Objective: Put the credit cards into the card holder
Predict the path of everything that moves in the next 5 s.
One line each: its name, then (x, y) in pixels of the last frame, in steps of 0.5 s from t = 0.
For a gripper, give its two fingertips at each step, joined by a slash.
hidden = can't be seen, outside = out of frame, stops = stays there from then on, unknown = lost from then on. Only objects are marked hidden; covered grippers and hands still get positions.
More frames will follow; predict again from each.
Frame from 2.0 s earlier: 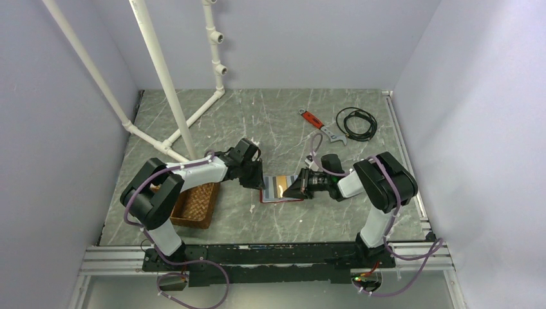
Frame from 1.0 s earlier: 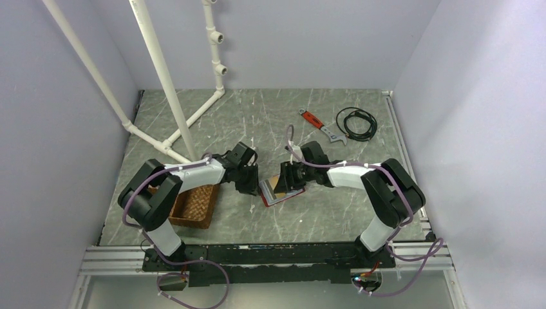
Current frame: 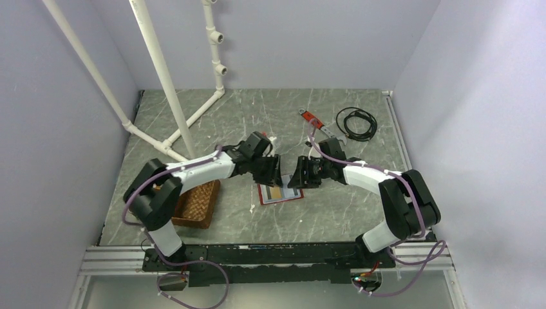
red card holder: (281, 190) (281, 190) (281, 190) (281, 190) (281, 190) (281, 190) (280, 190) (276, 190) (274, 190) (268, 193) (268, 193)
gold credit card: (274, 188) (274, 188) (274, 188) (274, 188) (274, 188) (274, 188) (273, 188) (269, 189) (267, 190) (262, 193) (262, 192)
robot's left gripper: (274, 185)/(282, 185) (282, 190)/(285, 190) (282, 190)/(284, 190) (282, 190)/(284, 190) (282, 190)/(284, 190) (282, 190)/(284, 190) (282, 190)/(285, 190) (271, 183)/(280, 181) (273, 182)/(282, 179) (268, 185)/(277, 183) (261, 188)/(269, 186)
robot's right gripper: (288, 185)/(296, 186) (292, 187)/(299, 189) (289, 188)/(296, 189) (292, 188)/(300, 190) (294, 188)/(301, 189) (293, 191)/(299, 192) (290, 190)/(295, 191) (283, 188)/(287, 189) (277, 189)/(278, 189) (270, 191)/(275, 191) (264, 194)/(269, 194)

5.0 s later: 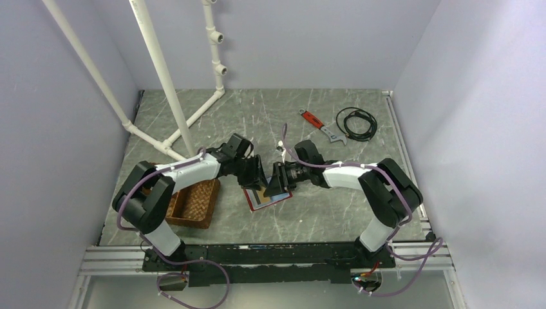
robot's left gripper: (261, 188)/(268, 186) (258, 189)/(261, 188) (261, 188)/(261, 188) (247, 187)/(254, 188) (245, 189)/(254, 190) (249, 188)/(251, 188) (248, 188)/(252, 188) (222, 172)/(236, 172) (172, 178)/(196, 163) (147, 172)/(169, 167) (151, 179)/(171, 180)
robot's right gripper: (264, 195)/(268, 194) (263, 195)/(268, 195) (274, 188)/(279, 188) (275, 189)/(280, 189) (271, 191)/(274, 191) (270, 191)/(271, 192) (275, 190)/(276, 190) (279, 185)/(283, 185) (278, 188)/(281, 187) (271, 201)/(274, 199) (270, 201)/(273, 198)

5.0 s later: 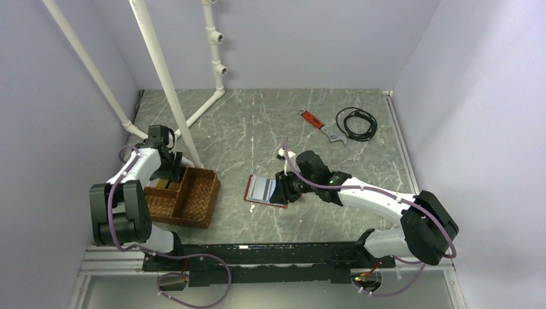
gold credit card with black stripe: (163, 179) (157, 178) hidden hidden hidden (192, 189) (215, 196) (226, 188) (253, 174) (258, 182) (262, 190)
brown wicker basket: (175, 195) (167, 193) stops
robot's left gripper: (151, 178)/(171, 180) (147, 177)/(158, 179) (150, 176)/(151, 176) (149, 172)/(149, 172) (152, 171)/(152, 171) (195, 191)/(195, 191) (212, 199)/(212, 199) (216, 191)/(216, 191) (251, 174)/(251, 174) (259, 183)/(259, 183) (259, 189)/(259, 189)
robot's right gripper: (270, 201)/(273, 198) (270, 201)/(274, 198) (271, 200)/(274, 198) (271, 200)/(274, 198) (274, 197)/(277, 196) (280, 194)/(283, 193) (286, 188)/(290, 187) (290, 186)/(294, 186) (287, 186)/(290, 186) (283, 193)/(287, 193) (283, 193)/(286, 193)

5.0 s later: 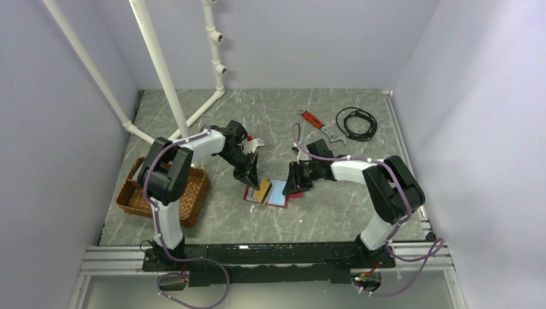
gold credit card with black stripe: (263, 190) (262, 190) (263, 190) (265, 189) (267, 188) (270, 189) (273, 191) (278, 193) stops
robot's left gripper: (259, 189)/(259, 189) (258, 188)/(258, 188) (258, 190)/(258, 190) (260, 186)/(260, 186) (263, 186)/(263, 186) (265, 189)/(265, 189) (269, 191)/(269, 191) (275, 194)/(275, 194) (274, 195)/(279, 194) (274, 187)/(281, 186) (276, 194)/(276, 194)

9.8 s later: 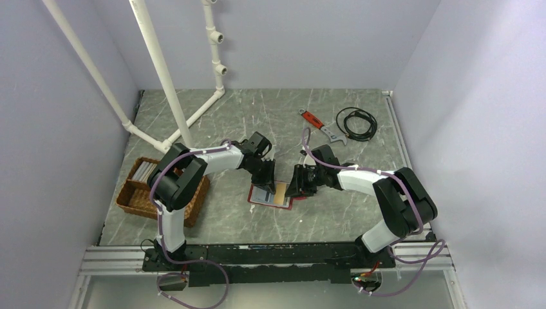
gold credit card with black stripe: (281, 194) (280, 194) (280, 194) (277, 192) hidden (268, 190) stops
robot's left gripper: (275, 193)/(275, 193) (275, 193)/(275, 193) (274, 193)/(274, 193) (273, 194)/(274, 194) (261, 181)/(266, 181) (256, 176)/(263, 175) (270, 190)/(270, 190) (269, 194)/(269, 194) stops
robot's right gripper: (285, 195)/(290, 196) (284, 196)/(288, 197) (282, 196)/(286, 197) (276, 191)/(280, 192) (272, 187)/(277, 189) (263, 181)/(271, 182) (271, 191)/(272, 191) (277, 192)/(279, 192) (289, 196)/(296, 195) (268, 191)/(271, 190) (282, 202)/(284, 201)

